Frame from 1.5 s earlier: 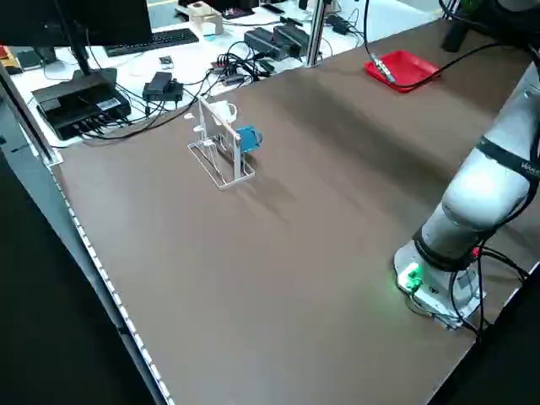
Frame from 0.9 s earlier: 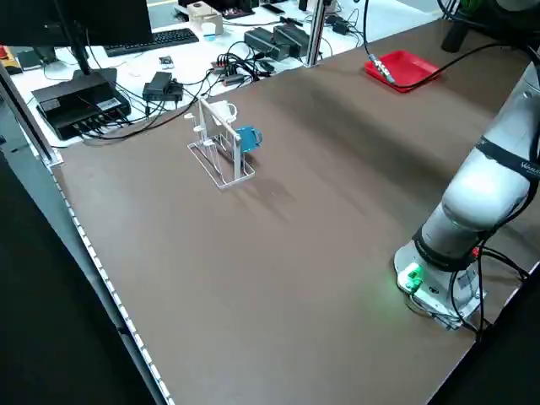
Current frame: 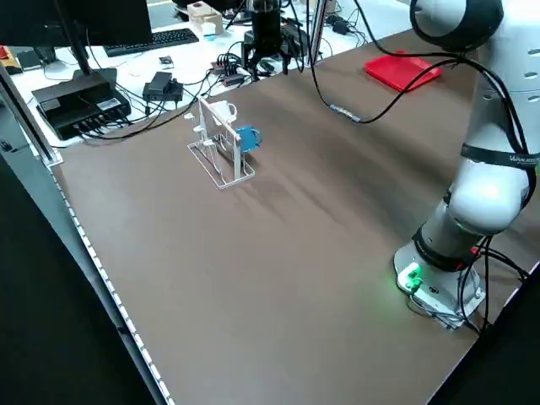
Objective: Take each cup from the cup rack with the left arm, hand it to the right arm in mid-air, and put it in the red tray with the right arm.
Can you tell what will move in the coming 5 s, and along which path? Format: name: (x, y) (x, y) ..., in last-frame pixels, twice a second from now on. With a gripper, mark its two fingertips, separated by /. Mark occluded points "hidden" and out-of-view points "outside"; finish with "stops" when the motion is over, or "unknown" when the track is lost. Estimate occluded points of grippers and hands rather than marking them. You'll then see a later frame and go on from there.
left black gripper: (253, 78)/(285, 74) (246, 92)/(278, 90) (240, 106)/(272, 105) (235, 116)/(267, 116) (230, 124)/(262, 124) (230, 127)/(262, 127) (230, 129)/(262, 131) (229, 129)/(261, 132) stops

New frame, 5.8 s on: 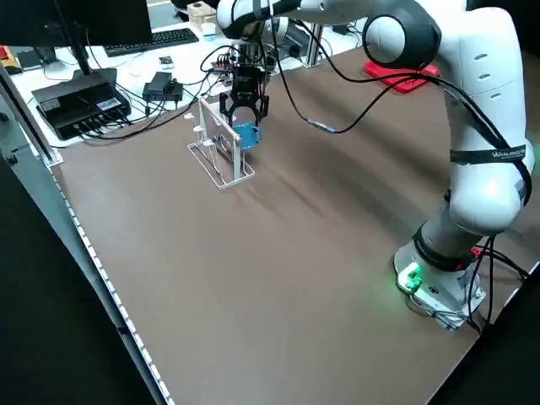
blue cup: (246, 135) (265, 114) (283, 93) (317, 76) (350, 66) hidden hidden hidden hidden hidden hidden
left black gripper: (231, 127)/(256, 128) (250, 106)/(275, 107) (268, 85)/(294, 85) (303, 71)/(328, 68) (337, 63)/(359, 58) outside outside outside outside outside outside

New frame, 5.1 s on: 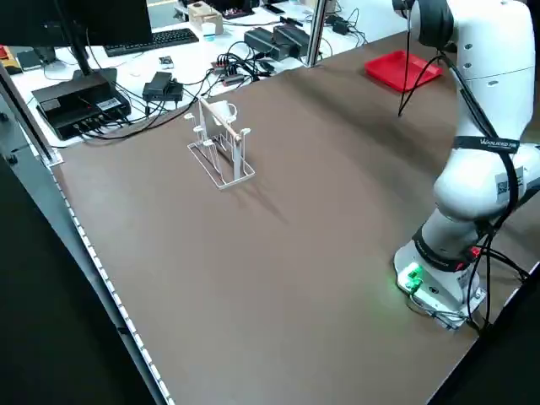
left black gripper: outside outside outside outside outside outside outside (274, 57)/(301, 58) (251, 69)/(280, 74) (228, 82)/(259, 89) (219, 90)/(248, 99)

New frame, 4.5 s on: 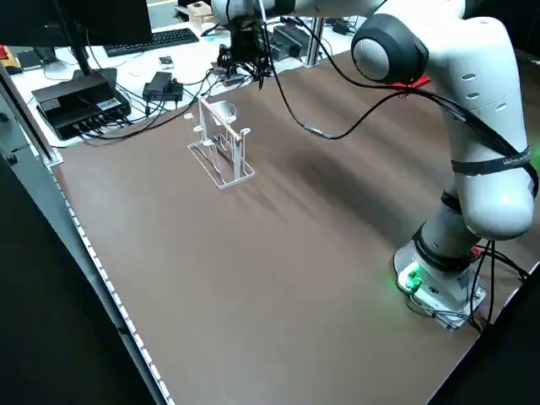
left black gripper: (229, 81)/(260, 89) (219, 89)/(249, 99) (210, 97)/(238, 109) (203, 104)/(230, 116) (202, 105)/(228, 118) (204, 105)/(228, 119) stops

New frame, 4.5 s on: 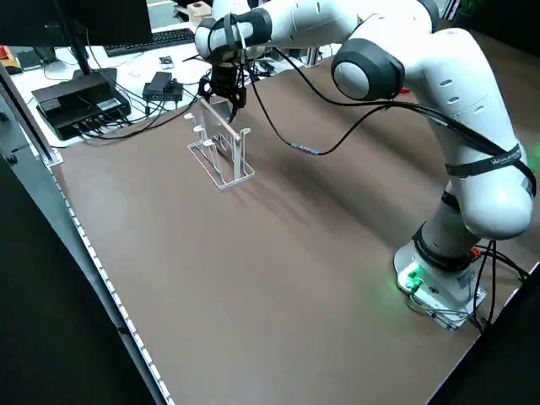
white cup: (222, 112) (222, 112) (221, 112) (221, 108) (219, 94) (226, 79) (270, 59) (315, 43) (363, 37) hidden hidden
left black gripper: (207, 108)/(230, 122) (207, 107)/(230, 121) (207, 106)/(230, 119) (207, 101)/(230, 113) (206, 86)/(230, 97) (214, 71)/(239, 80) (257, 57)/(283, 57) (302, 45)/(327, 36) (351, 42)/(370, 26) outside outside

